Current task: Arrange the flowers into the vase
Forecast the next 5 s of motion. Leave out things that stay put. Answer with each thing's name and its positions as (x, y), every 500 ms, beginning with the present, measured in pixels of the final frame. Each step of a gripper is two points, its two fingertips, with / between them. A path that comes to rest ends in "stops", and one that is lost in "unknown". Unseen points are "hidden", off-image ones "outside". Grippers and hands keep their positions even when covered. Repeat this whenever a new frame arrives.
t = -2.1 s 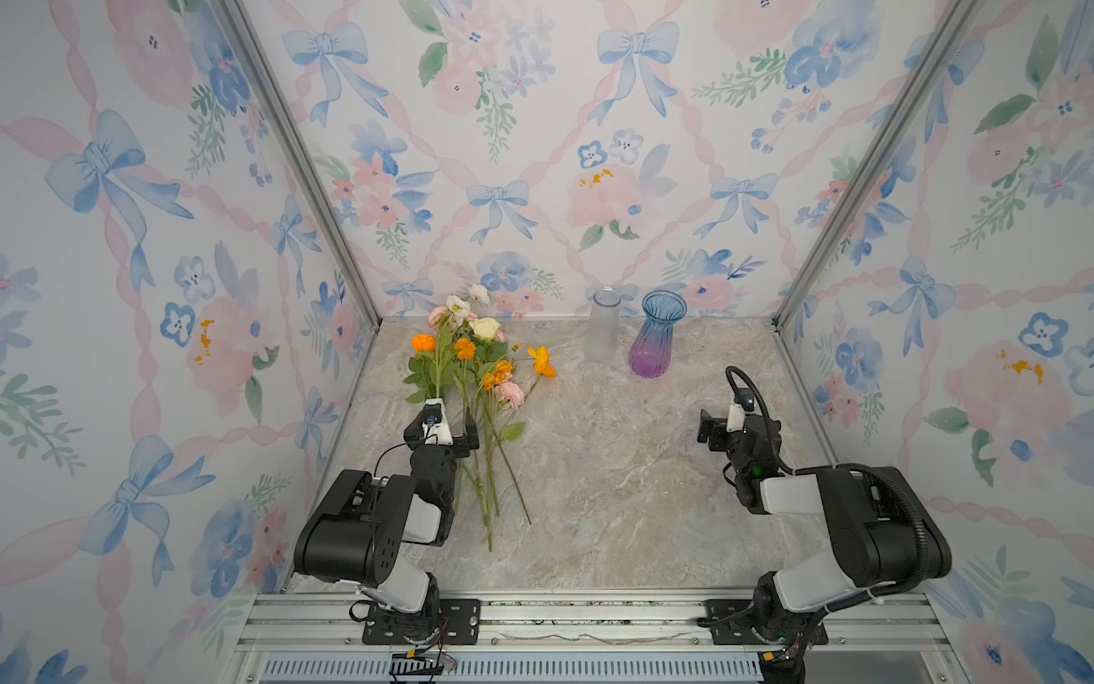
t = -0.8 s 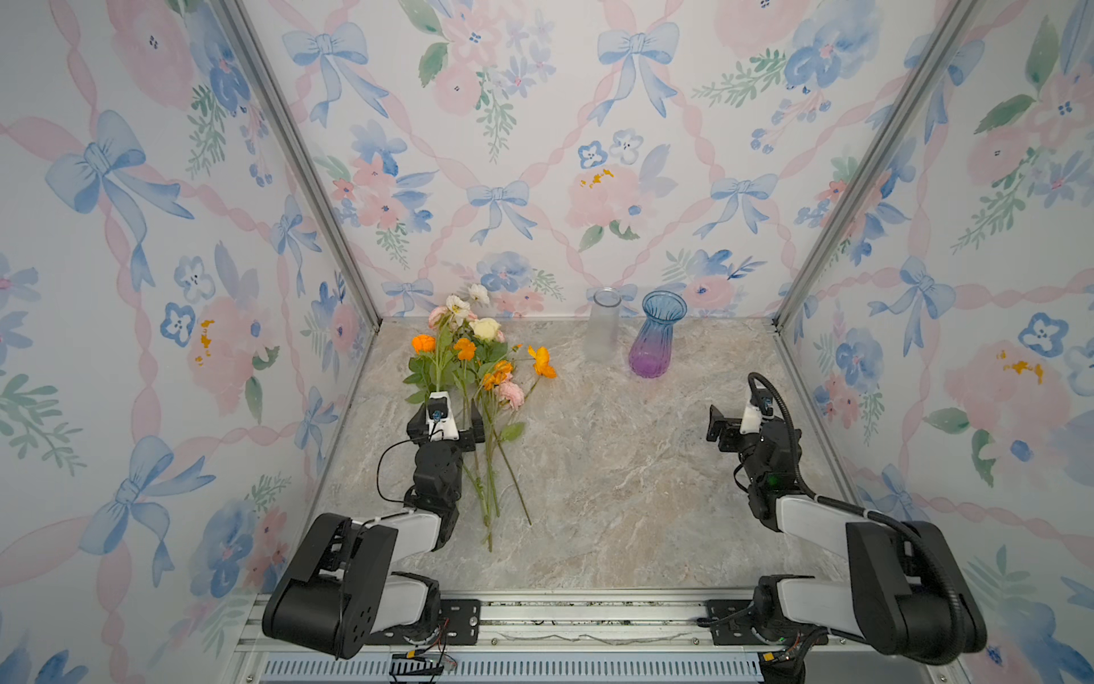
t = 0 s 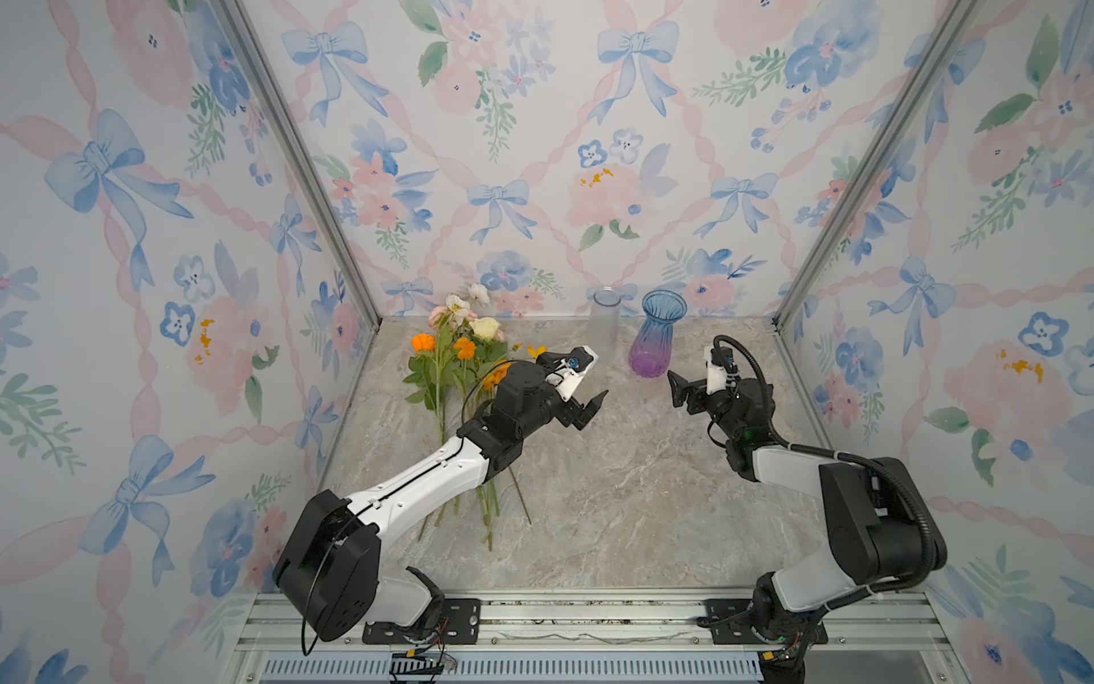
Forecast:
blue and purple glass vase: (656, 333) (656, 333) (656, 333) (656, 333) (657, 334) (659, 338) (652, 357) (607, 391) (593, 421) (594, 433) (599, 436)
robot's left gripper: (571, 355)/(605, 389) (565, 352)/(600, 386) (557, 348)/(593, 381) (555, 346)/(591, 379) (552, 345)/(588, 379) (551, 346)/(588, 380) (551, 347)/(587, 381) (538, 360)/(580, 388) (517, 426)/(557, 442) (518, 432)/(557, 446) (523, 434)/(561, 447)
robot's right gripper: (669, 374)/(706, 365) (648, 344)/(682, 332) (641, 329)/(676, 318) (639, 323)/(675, 314) (644, 319)/(671, 312) (646, 323)/(671, 317) (651, 338)/(676, 331) (594, 387)/(616, 370) (576, 420)/(597, 399) (579, 430)/(600, 410) (584, 436)/(615, 409)

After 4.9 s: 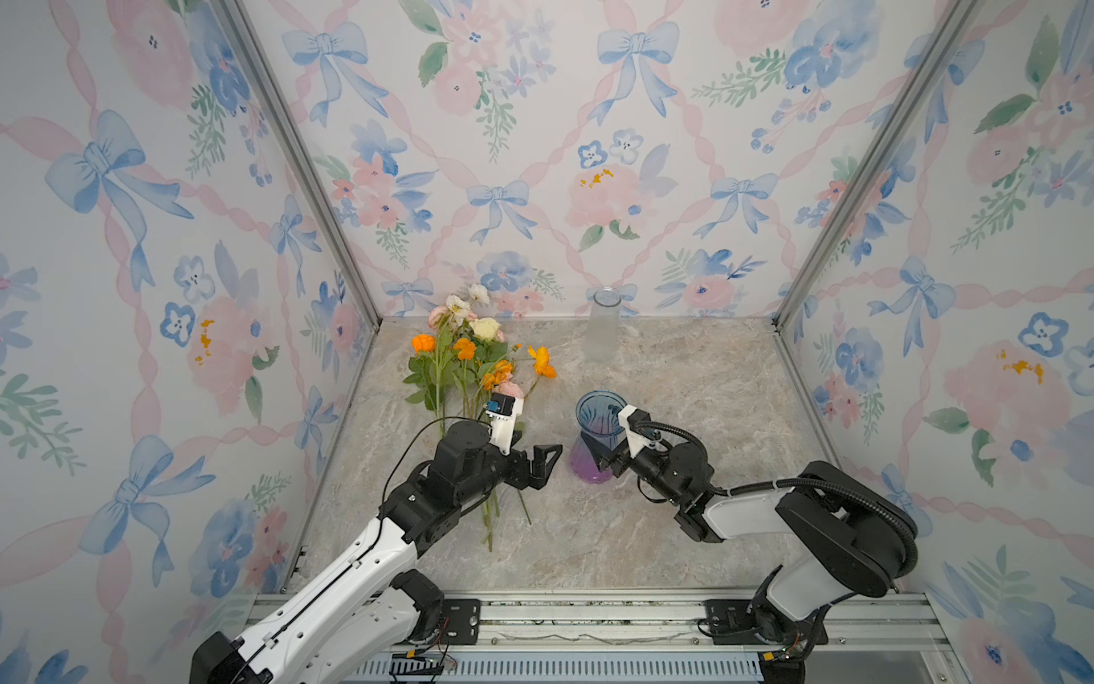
white poppy stem: (453, 380) (453, 380) (453, 380) (453, 380) (453, 380) (453, 380) (443, 362) (424, 328) (449, 274) (559, 197) (636, 228)
robot's left gripper: (521, 434)/(560, 447) (528, 418)/(567, 430) (491, 407)/(535, 408) (419, 412)/(448, 406) (424, 402)/(442, 398) (428, 406)/(442, 404) (438, 406)/(439, 406) (417, 386)/(419, 385) (447, 332)/(448, 332) (548, 271)/(550, 272) (612, 308)/(614, 308)
robot's right gripper: (582, 433)/(610, 408) (600, 456)/(631, 426) (627, 462)/(660, 426) (574, 468)/(610, 425) (549, 530)/(579, 481) (534, 537)/(566, 491) (545, 512)/(576, 465) (564, 511)/(592, 462) (622, 463)/(662, 426) (623, 457)/(661, 430) (618, 462)/(655, 432)

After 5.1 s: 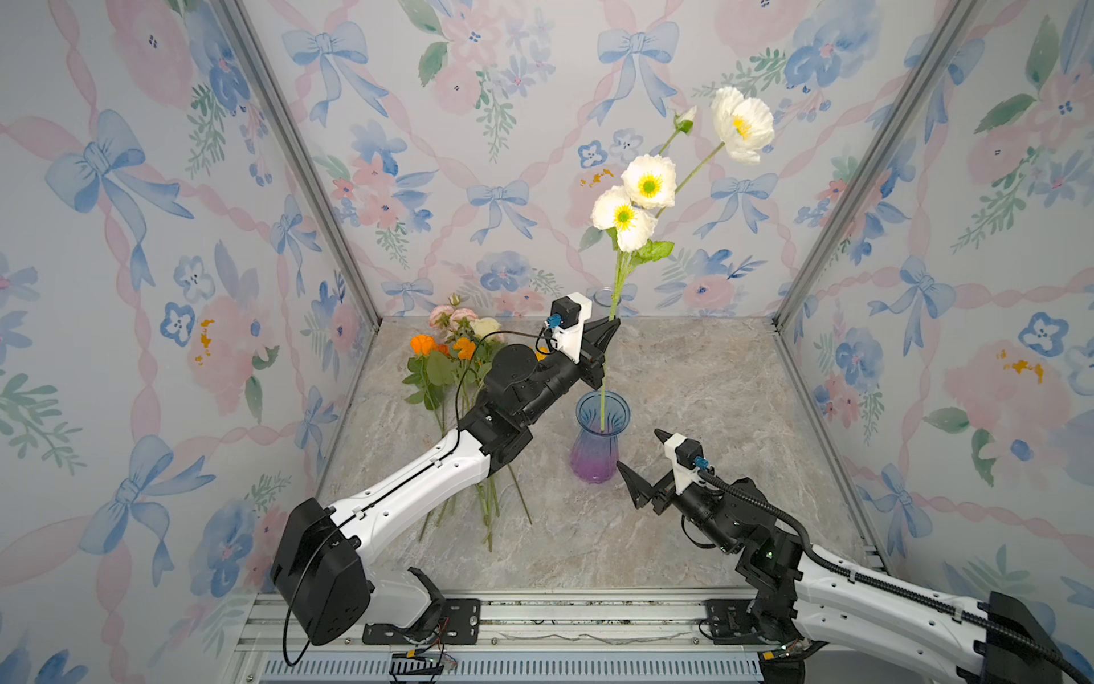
white poppy stem: (650, 239) (663, 315) (656, 333) (657, 336) (658, 332) (645, 327) stops
orange poppy stem: (496, 407) (496, 407) (496, 407) (496, 407) (496, 407) (496, 407) (496, 407) (496, 407) (495, 405) (490, 387) (491, 341)
robot's left gripper: (615, 319)/(617, 319) (619, 365)/(620, 366) (615, 380)/(616, 381) (604, 384)/(612, 389) (578, 371)/(597, 383) (477, 412)/(495, 409) (459, 444)/(470, 441) (466, 439)/(477, 436) (472, 439)/(476, 438) (473, 419)/(474, 419) (484, 372)/(486, 372)
robot's right gripper: (618, 463)/(654, 433) (612, 467)/(648, 435) (608, 470)/(643, 437) (605, 474)/(639, 440) (600, 479)/(634, 443) (575, 511)/(600, 465) (549, 532)/(569, 482) (548, 532)/(568, 481) (548, 532)/(568, 481) (547, 531)/(567, 481) (563, 513)/(588, 465)

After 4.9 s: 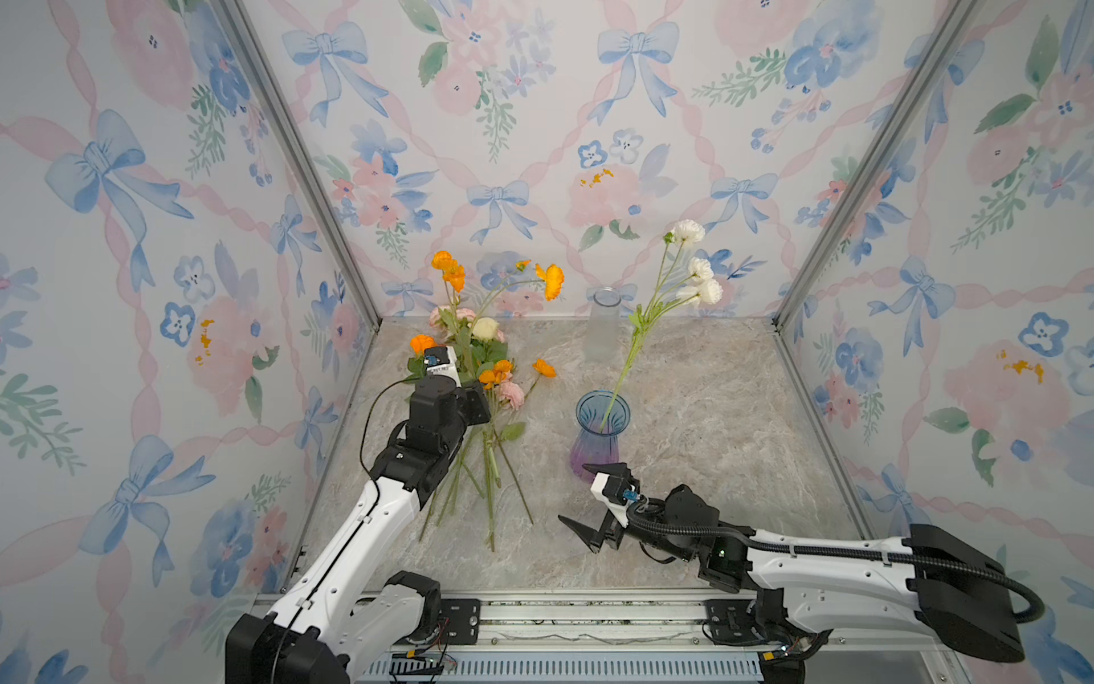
orange poppy stem: (484, 349) (540, 291) (588, 291) (603, 320) (619, 344) (625, 358) (634, 366) stops
robot's left gripper: (474, 384)/(475, 384) (533, 319)/(534, 319) (577, 331)/(578, 331) (588, 356)/(590, 356) (592, 384)/(597, 385) (594, 391)/(605, 394) (574, 396)/(596, 403) (505, 387)/(528, 386) (460, 429)/(473, 425) (456, 421)/(465, 420) (460, 424)/(462, 424)
robot's right gripper: (559, 516)/(583, 467) (589, 483)/(625, 445) (603, 469)/(642, 437) (599, 473)/(638, 440) (597, 476)/(635, 443) (595, 480)/(631, 445) (594, 480)/(631, 445) (592, 482)/(627, 446) (554, 526)/(578, 479) stops

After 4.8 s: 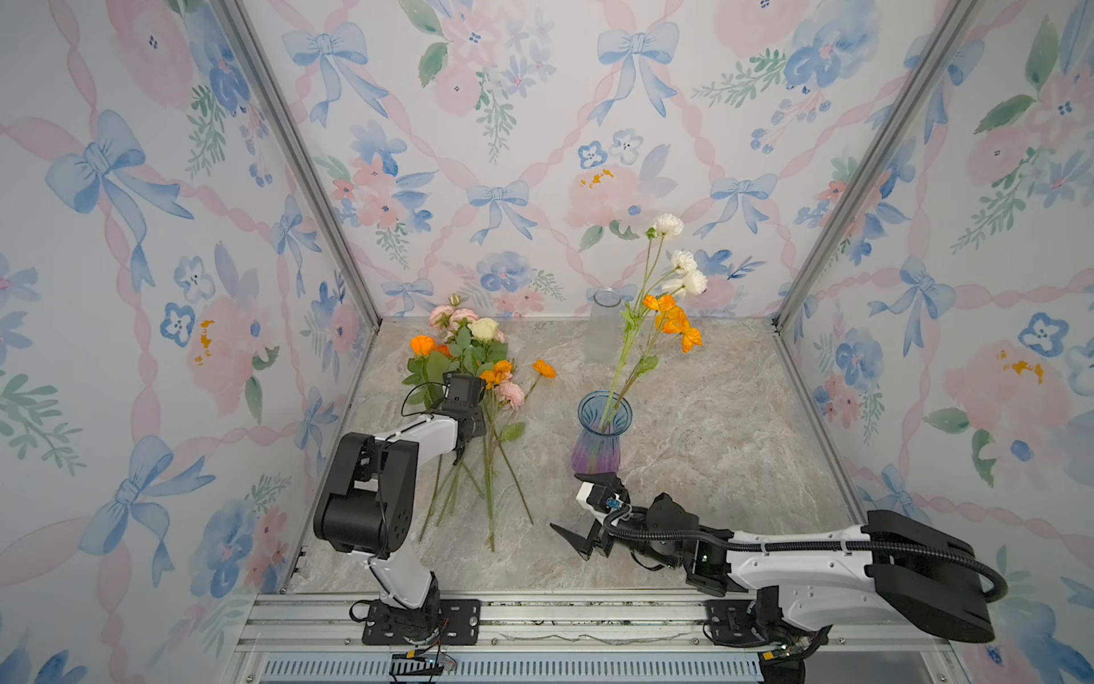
pink flower stem with bud: (465, 380) (469, 355) (472, 331) (481, 294) (500, 218) (528, 206) (559, 241) (570, 276) (574, 304) stops
robot's left gripper: (457, 424)/(464, 422) (459, 416)/(460, 416) (459, 394)/(460, 394) (491, 369)/(492, 369) (547, 334)/(548, 335) (585, 329)/(586, 329) (591, 346)/(592, 346) (596, 370)/(598, 370) (594, 383)/(602, 384) (589, 384)/(602, 387) (560, 374)/(578, 376)
robot's right gripper: (552, 525)/(575, 478) (552, 525)/(575, 477) (552, 524)/(576, 476) (567, 508)/(595, 461) (595, 482)/(633, 445) (599, 476)/(638, 442) (597, 479)/(635, 444) stops

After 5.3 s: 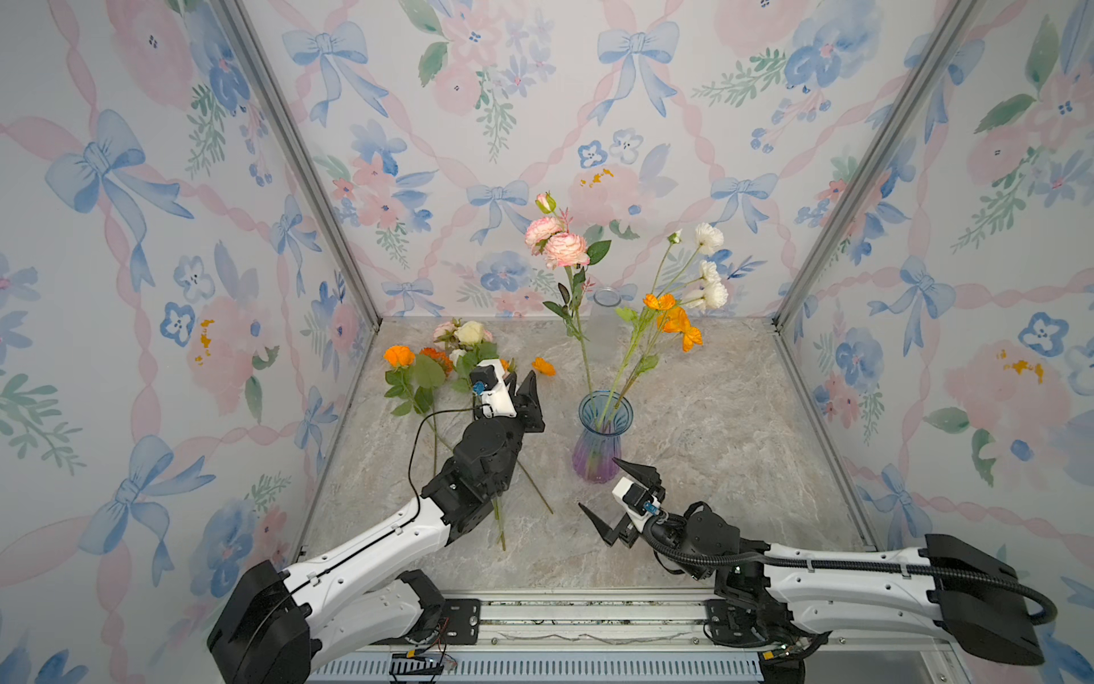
orange rose: (424, 410) (424, 410) (424, 410) (424, 410) (424, 410) (420, 402) (410, 380) (479, 282) (549, 245) (621, 277) (636, 313)
robot's left gripper: (516, 374)/(534, 373) (439, 407)/(455, 398) (421, 435)/(434, 424) (436, 444)/(446, 436) (440, 444)/(448, 437) (443, 442)/(445, 441) (429, 421)/(430, 420) (491, 359)/(493, 359) (563, 344)/(565, 345) (599, 361)/(600, 362) (598, 392)/(602, 395)
robot's right gripper: (580, 505)/(613, 461) (549, 534)/(570, 482) (526, 536)/(549, 487) (520, 535)/(543, 487) (520, 537)/(542, 488) (520, 537)/(542, 488) (534, 521)/(559, 474) (566, 495)/(601, 456) (593, 463)/(635, 436) stops

